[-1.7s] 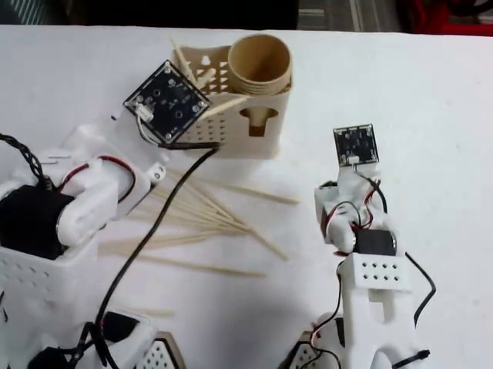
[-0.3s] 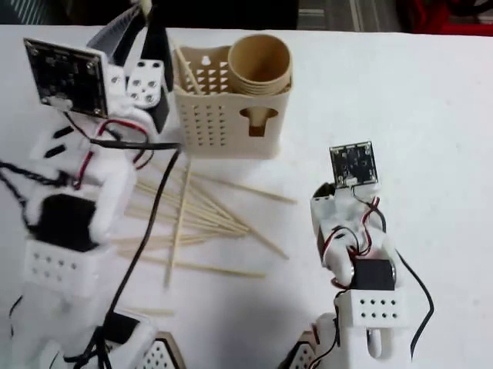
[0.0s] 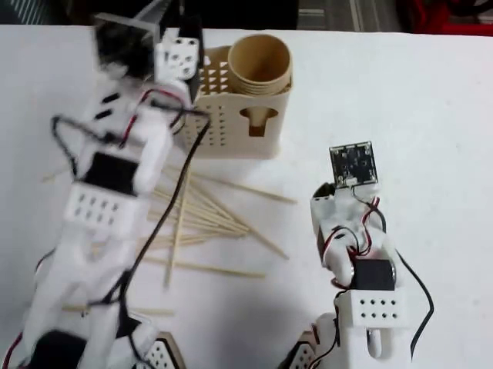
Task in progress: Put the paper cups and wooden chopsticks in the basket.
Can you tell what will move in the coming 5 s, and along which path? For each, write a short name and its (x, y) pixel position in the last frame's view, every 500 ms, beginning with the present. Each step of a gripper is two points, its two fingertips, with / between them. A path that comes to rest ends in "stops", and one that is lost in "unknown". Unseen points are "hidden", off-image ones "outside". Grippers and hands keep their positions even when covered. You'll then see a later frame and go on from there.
wooden chopstick: (180, 221) (180, 221) (180, 221) (180, 221) (180, 221) (180, 221) (180, 221) (168, 218) (154, 195) (150, 157) (169, 116)
wooden chopstick: (177, 27) (190, 53) (197, 73) (196, 78) (196, 78) (196, 78) (196, 77) (195, 76) (194, 77) (194, 77) hidden
wooden chopstick: (171, 219) (171, 219) (171, 219) (171, 219) (171, 219) (171, 219) (171, 219) (165, 222) (162, 224) stops
left gripper: (174, 3)/(185, 6) (186, 24)/(209, 21) (183, 58)/(216, 58) (164, 115)/(197, 128) (157, 160)/(185, 179) (154, 181)/(179, 198) (162, 190)/(187, 207) (170, 197)/(183, 207) (169, 176)/(176, 182) (166, 136)/(172, 142) (179, 96)/(187, 100)

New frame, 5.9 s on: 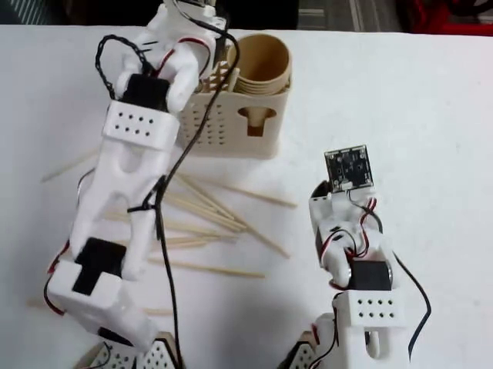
wooden chopstick: (202, 42) (199, 55) (196, 68) (196, 71) stops
wooden chopstick: (151, 242) (151, 242) (151, 242) (151, 242) (151, 242) (151, 242) (151, 241) (153, 236) (151, 230) (147, 212) (145, 207)
wooden chopstick: (135, 248) (135, 248) (135, 248) (135, 248) (135, 248) (135, 248) (136, 248) (140, 249) (139, 245) (135, 229) (141, 182)
left gripper: (203, 23)/(213, 26) (189, 57)/(205, 67) (174, 92)/(197, 109) (166, 148)/(187, 169) (159, 210)/(176, 234) (160, 221)/(175, 248) (162, 225)/(173, 248) (168, 228)/(173, 236) (166, 221)/(171, 229) (161, 204)/(166, 212) (163, 158)/(169, 164)

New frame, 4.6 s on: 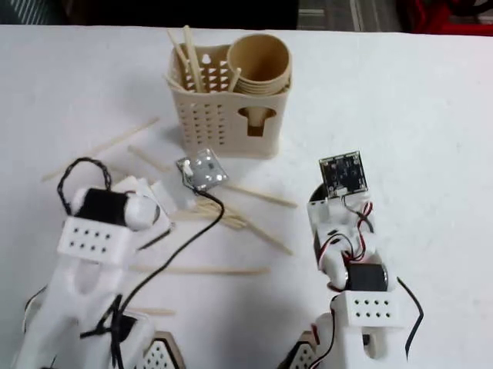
wooden chopstick: (134, 226) (143, 171) (167, 129) (191, 87) (209, 56) (207, 66) (206, 72) stops
left gripper: (160, 201)/(165, 208) (164, 148)/(169, 153) (184, 106)/(190, 111) (203, 65)/(211, 69) (217, 32)/(230, 35) (211, 30)/(239, 33) (174, 45)/(208, 48) (79, 95)/(109, 100) (23, 161)/(51, 159) (32, 208)/(57, 204) (34, 212)/(55, 204)
right gripper: (323, 184)/(341, 182) (323, 184)/(341, 182) (323, 184)/(341, 182) (323, 184)/(341, 182) (323, 184)/(341, 182) (323, 184)/(341, 182) (323, 184)/(341, 182) (317, 187)/(337, 181) (258, 213)/(276, 197) (174, 211)/(185, 188) (146, 217)/(156, 192)

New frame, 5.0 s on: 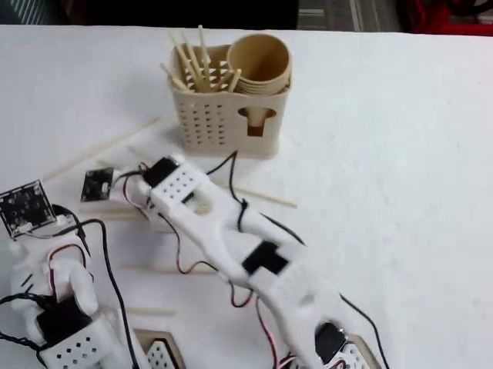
wooden chopstick: (169, 194) (169, 194) (169, 197) (170, 189) (178, 157) (183, 98) (188, 48) (193, 42) hidden hidden (213, 71)
wooden chopstick: (179, 202) (179, 202) (183, 205) (187, 201) (196, 181) (200, 207) (200, 241) (200, 241) (200, 241) (200, 241) (198, 237)
wooden chopstick: (159, 215) (159, 214) (175, 217) (183, 218) stops
wooden chopstick: (145, 207) (148, 207) (168, 213) (180, 219) (186, 228) (188, 235) stops
wooden chopstick: (206, 72) (206, 72) (206, 72) (206, 72) (206, 72) hidden hidden hidden hidden hidden (229, 71)
wooden chopstick: (176, 198) (176, 198) (171, 204) (167, 208) (164, 209) stops
right gripper: (146, 217)/(156, 192) (146, 214)/(155, 189) (151, 203)/(157, 190) (153, 187)/(158, 180) (158, 151)/(163, 145) (160, 87)/(167, 81) (164, 31)/(172, 26) (172, 21)/(189, 17) (185, 40)/(211, 34) (186, 113)/(207, 100) (166, 177)/(182, 160)

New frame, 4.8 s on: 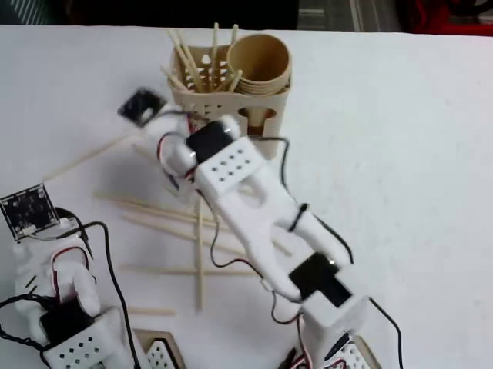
wooden chopstick: (200, 241) (195, 230) (191, 220) (190, 210) (194, 182) (190, 134) (186, 69) (193, 43) (196, 46) (203, 55) (212, 65)
wooden chopstick: (163, 209) (163, 209) (163, 209) (160, 200) (149, 159) (139, 102) (151, 38) (177, 22) (185, 33) (187, 44) (188, 61)
right gripper: (166, 169)/(183, 152) (165, 189)/(180, 172) (164, 209)/(177, 192) (166, 206)/(172, 198) (166, 170)/(172, 163) (163, 117)/(169, 111) (163, 49)/(171, 44) (175, 25)/(184, 21) (183, 39)/(193, 36) (190, 51)/(206, 46) (185, 63)/(212, 54)

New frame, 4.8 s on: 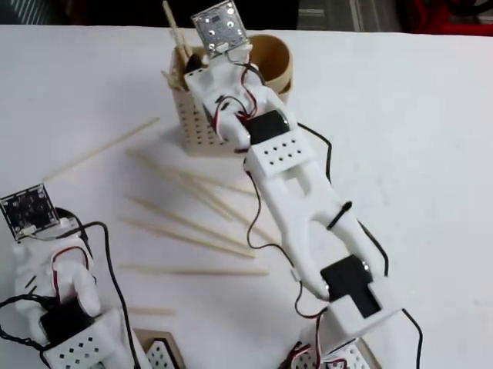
wooden chopstick: (231, 188) (231, 188) (231, 188) (231, 188) (231, 188) (227, 197) (218, 208) (209, 177) (201, 108) (193, 38) (198, 50)
wooden chopstick: (237, 214) (237, 214) (237, 214) (237, 214) (237, 214) (238, 222) (239, 234) stops
wooden chopstick: (179, 184) (179, 184) (179, 184) (179, 184) (179, 184) (177, 195) (174, 214) stops
wooden chopstick: (183, 51) (194, 75) (194, 78) (194, 78) (194, 78) (194, 78) (194, 78) (194, 78) hidden hidden hidden
left gripper: (35, 214)/(58, 208) (35, 214)/(58, 208) (35, 214)/(58, 208) (35, 214)/(58, 208) (35, 214)/(58, 208) (35, 214)/(58, 208) (35, 214)/(58, 208) (35, 214)/(59, 208) (35, 214)/(59, 208) (35, 214)/(59, 208) (51, 203)/(74, 199)
right gripper: (193, 55)/(217, 48) (175, 74)/(203, 65) (185, 173)/(202, 154) (178, 191)/(193, 171) (176, 200)/(189, 178) (176, 200)/(185, 183) (169, 201)/(173, 194) (165, 166)/(170, 159) (167, 90)/(174, 84) (168, 14)/(177, 9) (223, 51)/(239, 46)

